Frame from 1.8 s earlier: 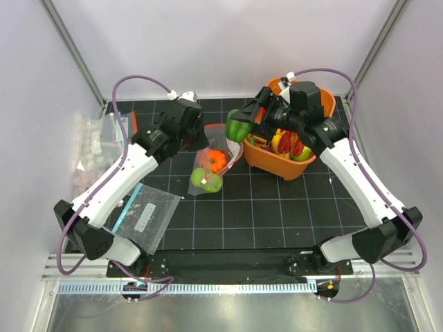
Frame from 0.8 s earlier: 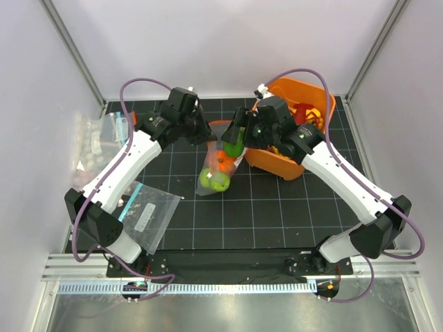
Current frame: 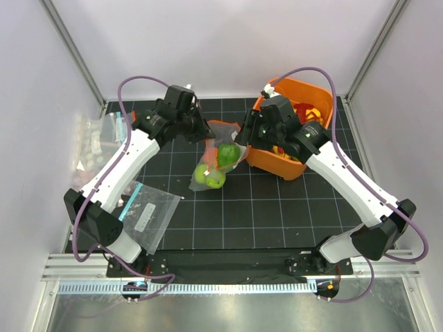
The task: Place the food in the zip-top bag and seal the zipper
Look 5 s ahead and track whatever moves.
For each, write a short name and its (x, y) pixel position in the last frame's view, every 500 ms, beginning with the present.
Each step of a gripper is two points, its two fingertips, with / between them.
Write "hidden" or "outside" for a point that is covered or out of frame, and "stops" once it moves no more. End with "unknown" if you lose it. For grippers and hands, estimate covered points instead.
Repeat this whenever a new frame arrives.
clear zip-top bag with orange zipper: (219, 154) (215, 152) (219, 152) (223, 149) (224, 146) (225, 145) (222, 144) (215, 153) (210, 162) (208, 165) (206, 166)
green bell pepper: (228, 156) (223, 155) (223, 158) (224, 156) (225, 153) (224, 152) (220, 150) (216, 161) (215, 170) (214, 173) (211, 173)
green apple: (215, 179) (208, 176) (218, 178) (223, 177) (223, 173) (223, 169) (217, 168) (211, 179) (206, 187) (200, 185) (193, 181)
light green round fruit: (203, 174) (197, 167) (212, 172) (221, 173) (222, 170) (221, 167) (217, 166) (208, 178) (204, 184) (199, 182) (193, 178)
small orange pumpkin: (215, 158) (210, 153) (222, 155) (229, 155) (230, 153) (229, 152) (226, 150) (219, 161) (217, 169) stops
red chili pepper: hidden hidden (236, 168) (237, 167) (237, 167) (235, 167) (230, 168) (221, 183) (215, 193) (210, 193) (204, 190)
robot's left gripper: (214, 136)/(214, 136) (212, 134)/(212, 134) (209, 135)/(214, 134) (192, 156)/(214, 154) (192, 162)/(209, 166) (205, 156)/(209, 158) (207, 148)/(209, 149) (204, 156)/(206, 158) (202, 166)/(203, 168) (199, 167)/(201, 169) (189, 160)/(191, 162)
robot's right gripper: (236, 140)/(249, 143) (237, 145)/(247, 147) (231, 141)/(232, 141) (236, 138)/(236, 139) (235, 133)/(235, 134) (234, 129)/(234, 129) (233, 120)/(245, 130) (223, 106)/(233, 107) (215, 112)/(228, 109) (225, 136)/(227, 135) (231, 149)/(232, 149)

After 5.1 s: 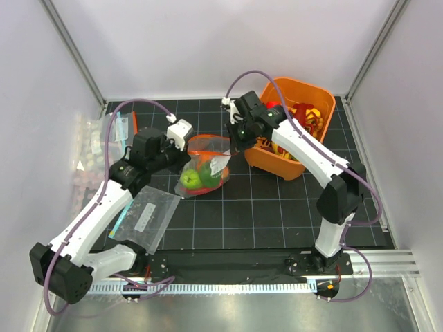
clear zip-top bag with orange zipper: (205, 167) (209, 160) (211, 167) (212, 167) (213, 167) (218, 169) (221, 164) (226, 170) (224, 170) (226, 175) (231, 178)
green bell pepper: (210, 174) (215, 170) (218, 177) (219, 178) (220, 180) (220, 182) (217, 175) (223, 180) (223, 179) (225, 183) (232, 187)
green apple: (191, 179) (194, 170) (196, 180) (198, 183) (197, 180) (199, 176) (199, 164) (206, 168) (205, 167) (208, 171) (213, 177)
light green round fruit: (192, 177) (194, 170) (196, 178) (197, 181) (197, 179) (199, 175) (204, 161) (208, 167) (206, 167) (207, 171) (212, 176)
small orange pumpkin: (218, 171) (220, 171) (218, 172) (215, 172) (221, 177) (228, 189) (226, 186) (233, 191) (232, 190) (234, 195) (240, 199)
red chili pepper: (202, 190) (200, 183) (202, 192) (203, 195) (203, 192) (206, 194) (204, 184) (209, 188) (208, 188) (211, 191) (216, 196)
robot's left gripper: (188, 156)/(190, 157) (200, 147)/(202, 149) (201, 157)/(202, 159) (202, 158)/(203, 160) (203, 156)/(204, 157) (198, 150)/(205, 160) (198, 142)/(205, 150) (198, 135)/(207, 141) (201, 136)/(211, 144) (210, 136)/(218, 143) (216, 141)/(220, 151)
robot's right gripper: (232, 152)/(233, 152) (223, 147)/(233, 140) (206, 136)/(215, 126) (205, 151)/(211, 141) (209, 158)/(209, 158) (209, 151)/(209, 150) (207, 146)/(207, 145) (212, 150)/(212, 150) (215, 149)/(215, 149) (216, 154)/(216, 154) (224, 160)/(224, 159)

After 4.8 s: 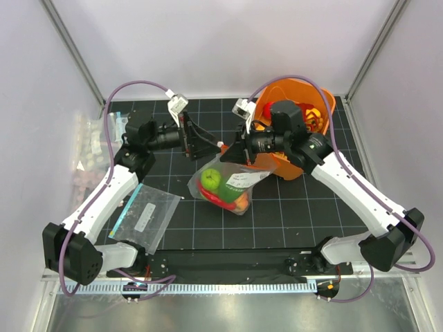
clear zip-top bag with orange zipper: (229, 180) (235, 173) (230, 172) (235, 172) (233, 172) (234, 172) (239, 168) (231, 165) (229, 172) (229, 173) (234, 174)
green bell pepper: (231, 190) (235, 182) (233, 180) (235, 180) (234, 181) (234, 181) (236, 181) (238, 175) (236, 181) (236, 186) (234, 186)
green apple: (211, 179) (216, 171) (211, 170) (215, 167) (214, 168) (215, 168) (219, 167) (218, 171) (215, 177) (215, 181) (215, 176)
light green round fruit: (210, 178) (215, 172) (206, 180) (213, 172) (212, 173) (212, 173) (217, 171) (208, 177) (205, 184) (205, 188) (209, 178)
small orange pumpkin: (239, 201) (243, 195) (240, 191) (242, 193) (241, 193) (242, 193) (242, 188) (231, 163) (229, 168) (230, 173) (233, 172)
red chili pepper: (215, 199) (218, 191) (213, 190) (217, 188) (216, 189) (216, 189) (216, 184) (216, 185) (213, 191) (213, 196) (210, 189)
robot's left gripper: (216, 138)/(221, 148) (217, 137)/(219, 148) (221, 133)/(221, 140) (223, 134)/(223, 134) (224, 132)/(223, 137) (228, 136)/(227, 140) (229, 138)/(229, 138) (226, 141)/(226, 141) (224, 147)/(224, 147) (224, 150)/(224, 150) (224, 151)/(224, 151)
robot's right gripper: (221, 158)/(221, 158) (226, 151)/(227, 151) (226, 149)/(226, 149) (226, 148)/(226, 148) (226, 148)/(226, 148) (226, 148)/(226, 148) (229, 155)/(234, 146) (235, 135)/(247, 124) (229, 143)/(236, 133) (225, 146)/(227, 142) (224, 147)/(225, 146)

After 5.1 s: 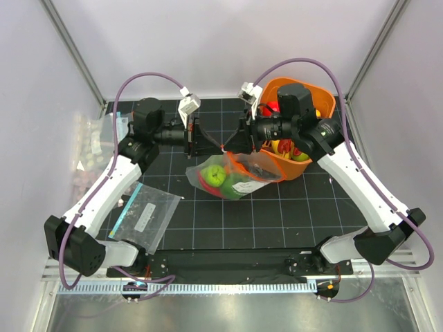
clear zip-top bag with orange zipper: (235, 174) (230, 174) (229, 173) (221, 172) (237, 180) (235, 179) (241, 177) (227, 177) (235, 174) stops
green bell pepper: (234, 186) (233, 187) (234, 186) (224, 183) (236, 193) (235, 191) (241, 189) (226, 192) (241, 186) (239, 187) (236, 185)
green apple: (215, 175) (213, 179) (213, 179) (206, 175) (222, 178) (219, 179) (225, 176) (210, 177) (220, 179) (219, 179) (217, 175)
light green round fruit: (210, 176) (204, 184) (203, 185) (193, 178) (216, 176) (211, 179) (220, 175) (198, 178) (210, 185) (207, 185) (206, 179)
small orange pumpkin: (233, 172) (230, 173) (230, 172) (220, 169) (243, 179) (240, 176) (247, 174) (228, 177) (236, 174) (234, 174) (233, 170)
red chili pepper: (209, 187) (208, 193) (209, 193) (199, 187) (214, 188) (212, 190) (218, 187) (201, 189) (217, 193) (215, 194) (212, 188)
robot's left gripper: (224, 151)/(224, 151) (224, 150)/(224, 150) (224, 148)/(224, 148) (222, 140)/(222, 140) (218, 128)/(218, 130) (219, 139)/(219, 149) (222, 142)/(223, 152) (224, 146)/(225, 154) (224, 151)/(224, 151) (225, 149)/(225, 149) (224, 147)/(224, 147)
robot's right gripper: (223, 148)/(225, 144) (224, 145)/(225, 143) (224, 143)/(225, 143) (227, 145)/(228, 144) (231, 152)/(232, 151) (230, 150)/(231, 149) (227, 147)/(228, 146) stops

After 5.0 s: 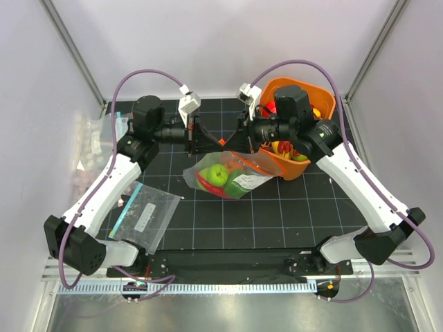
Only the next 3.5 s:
clear zip-top bag with orange zipper: (233, 173) (221, 161) (205, 145) (212, 156) (236, 160) (240, 160) stops
green bell pepper: (236, 185) (221, 176) (206, 161) (212, 173) (233, 171) (234, 168) stops
green apple: (217, 175) (206, 161) (191, 144) (200, 156) (225, 157) (230, 152) (233, 148) (233, 148)
light green round fruit: (206, 178) (199, 161) (188, 146) (197, 157) (223, 162) (226, 161) stops
small orange pumpkin: (233, 169) (225, 165) (211, 150) (221, 183) (242, 187) stops
red chili pepper: (212, 188) (199, 174) (184, 155) (195, 170) (221, 175) stops
robot's left gripper: (224, 147)/(224, 147) (213, 126)/(213, 126) (193, 110)/(193, 110) (199, 118)/(199, 118) (219, 122)/(221, 122) (199, 108)/(215, 108) (167, 136)/(186, 133) (157, 172)/(175, 174)
robot's right gripper: (224, 147)/(225, 145) (229, 144)/(231, 142) (245, 165)/(246, 164) (257, 178)/(259, 176) (267, 178)/(270, 177) (271, 166)/(298, 162) (280, 148)/(308, 153) (288, 172)/(315, 179)

